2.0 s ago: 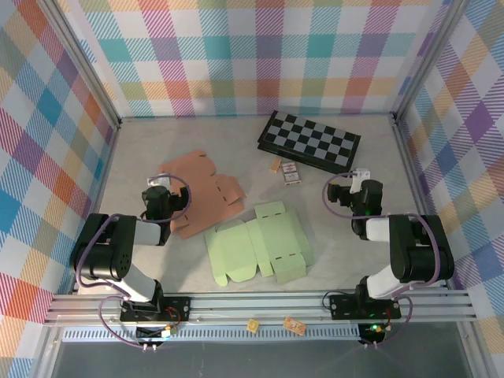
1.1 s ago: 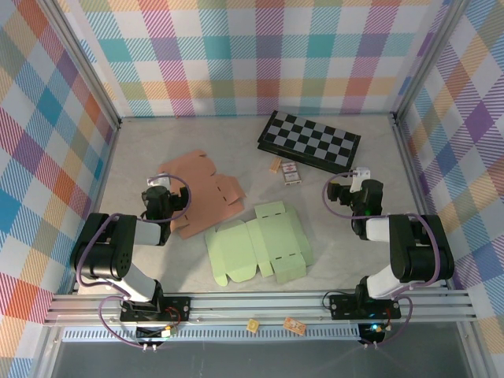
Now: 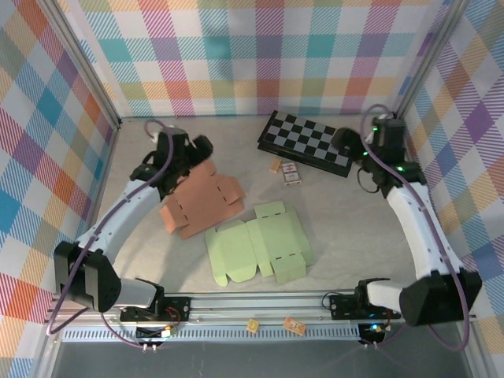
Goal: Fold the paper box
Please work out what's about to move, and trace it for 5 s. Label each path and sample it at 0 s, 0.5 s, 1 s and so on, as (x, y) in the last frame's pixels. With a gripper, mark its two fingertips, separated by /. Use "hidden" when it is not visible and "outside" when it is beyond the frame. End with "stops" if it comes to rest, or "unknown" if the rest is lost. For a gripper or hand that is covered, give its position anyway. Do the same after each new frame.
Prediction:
light green paper box: (260, 244) (260, 244) (280, 234) (282, 229) (283, 225) (283, 225) (283, 223) (283, 224) (280, 223) stops
robot's left gripper: (186, 158)/(206, 145) (221, 241)/(238, 230) (245, 221)/(260, 212) (250, 209)/(265, 202) (251, 216)/(265, 208) (251, 218)/(265, 211) (251, 218)/(265, 211) (252, 216)/(265, 210) (251, 213)/(267, 206) (283, 210)/(295, 202) (279, 218)/(291, 212)
robot's right gripper: (338, 137)/(361, 151) (295, 210)/(313, 221) (304, 206)/(321, 219) (320, 210)/(334, 224) (316, 207)/(327, 220) (318, 212)/(330, 225) (314, 210)/(324, 221) (318, 216)/(326, 227) (321, 218)/(331, 230) (318, 215)/(326, 228) (315, 215)/(322, 227)

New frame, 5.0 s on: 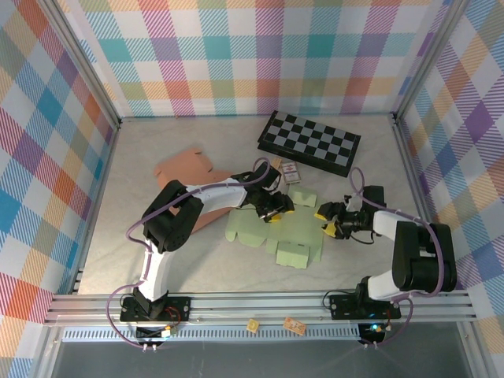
light green paper box: (278, 225) (276, 224) (276, 222) (280, 220) (281, 210) (283, 198) (284, 185) (285, 182) (319, 176) (317, 204) (310, 210)
robot's left gripper: (279, 218)/(291, 212) (276, 212)/(291, 203) (271, 247)/(283, 237) (282, 243)/(288, 238) (291, 232)/(291, 232) (288, 186)/(288, 186) (287, 183)/(287, 183) (286, 183)/(289, 178) (266, 163)/(273, 148) (254, 173)/(261, 163) (256, 196)/(276, 195)
robot's right gripper: (315, 215)/(322, 227) (321, 215)/(329, 226) (317, 221)/(325, 234) (315, 224)/(322, 237) (318, 217)/(327, 231) (319, 169)/(326, 189) (319, 174)/(319, 191) (319, 169)/(318, 170) (345, 137)/(345, 137) (313, 171)/(314, 172) (295, 171)/(296, 171)

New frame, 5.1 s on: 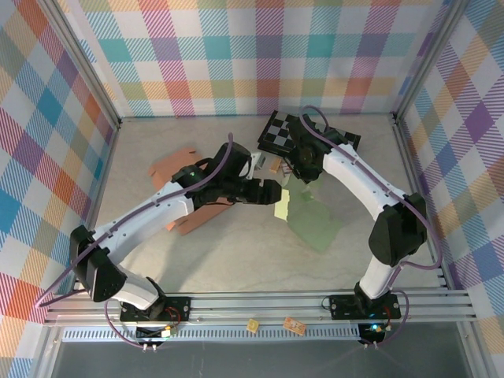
light green paper box: (310, 210) (307, 210) (304, 211) (301, 210) (298, 215) (295, 219) (296, 216) (297, 213) (296, 211) (292, 205) (291, 204)
robot's left gripper: (258, 194)/(278, 195) (266, 192)/(288, 199) (273, 195)/(292, 205) (272, 198)/(276, 201) (261, 206)/(265, 208) (257, 200)/(260, 202) (259, 200)/(260, 201) (259, 201)/(260, 202) (255, 197)/(266, 201) (273, 167)/(283, 162) (280, 170)/(288, 161)
robot's right gripper: (295, 171)/(296, 171) (294, 172)/(294, 172) (294, 171)/(294, 172) (294, 171)/(294, 171) (282, 161)/(293, 181) (285, 172)/(290, 188) (293, 170)/(295, 181) (291, 171)/(293, 181) (292, 175)/(292, 176) (296, 170)/(296, 171) (297, 168)/(297, 168)

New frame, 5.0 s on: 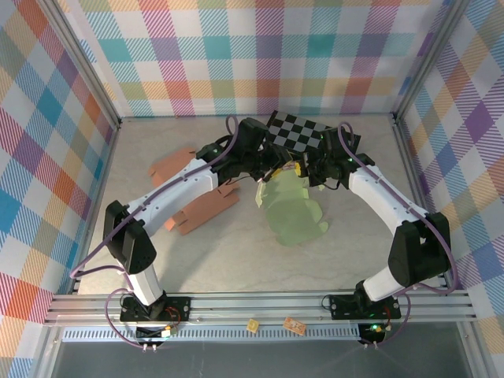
robot's left gripper: (279, 169)/(288, 161) (276, 168)/(285, 160) (272, 175)/(283, 166) (280, 173)/(290, 163) (280, 178)/(289, 168) (233, 182)/(242, 174) (222, 196)/(230, 191) (229, 208)/(236, 206) (241, 214)/(248, 213) (232, 195)/(242, 193) (229, 200)/(236, 199)
robot's right gripper: (297, 168)/(297, 168) (297, 168)/(297, 168) (297, 168)/(297, 168) (296, 165)/(296, 166) (294, 170)/(294, 171) (284, 172)/(284, 172) (275, 180)/(275, 180) (274, 185)/(274, 185) (273, 181)/(273, 182) (273, 178)/(273, 179) (273, 176)/(273, 176)

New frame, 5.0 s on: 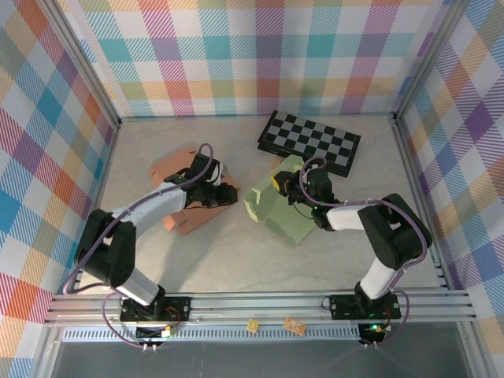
robot's left gripper: (229, 201)/(236, 199) (246, 209)/(253, 209) (250, 207)/(258, 207) (256, 202)/(265, 203) (256, 203)/(266, 204) (237, 200)/(249, 202) (229, 210)/(241, 211) (234, 213)/(245, 215) (244, 208)/(254, 210) (250, 205)/(259, 208) (252, 203)/(261, 206)
robot's right gripper: (273, 176)/(273, 176) (273, 175)/(273, 175) (272, 175)/(273, 175) (274, 174)/(274, 174) (275, 174)/(275, 175) (265, 165)/(265, 165) (267, 178)/(267, 178) stops

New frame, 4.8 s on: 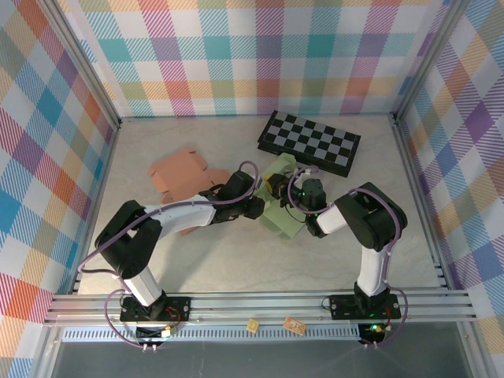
light green paper box: (280, 195) (281, 195) (282, 195) (281, 196) (280, 196) (280, 196) (276, 195) (271, 190) stops
robot's left gripper: (253, 204)/(261, 206) (251, 203)/(261, 205) (252, 201)/(257, 202) (252, 197)/(252, 197) (250, 195)/(255, 196) (250, 192)/(252, 192) (251, 191)/(252, 191) (243, 183)/(244, 183) (242, 188)/(243, 187) stops
robot's right gripper: (265, 178)/(265, 178) (266, 178)/(266, 178) (267, 177)/(267, 177) (269, 176)/(269, 177) (269, 176)/(269, 177) (270, 177)/(270, 177) (268, 176)/(269, 189) (289, 144)/(296, 163) (293, 139)/(308, 151) (283, 145)/(294, 154) (276, 140)/(287, 147)

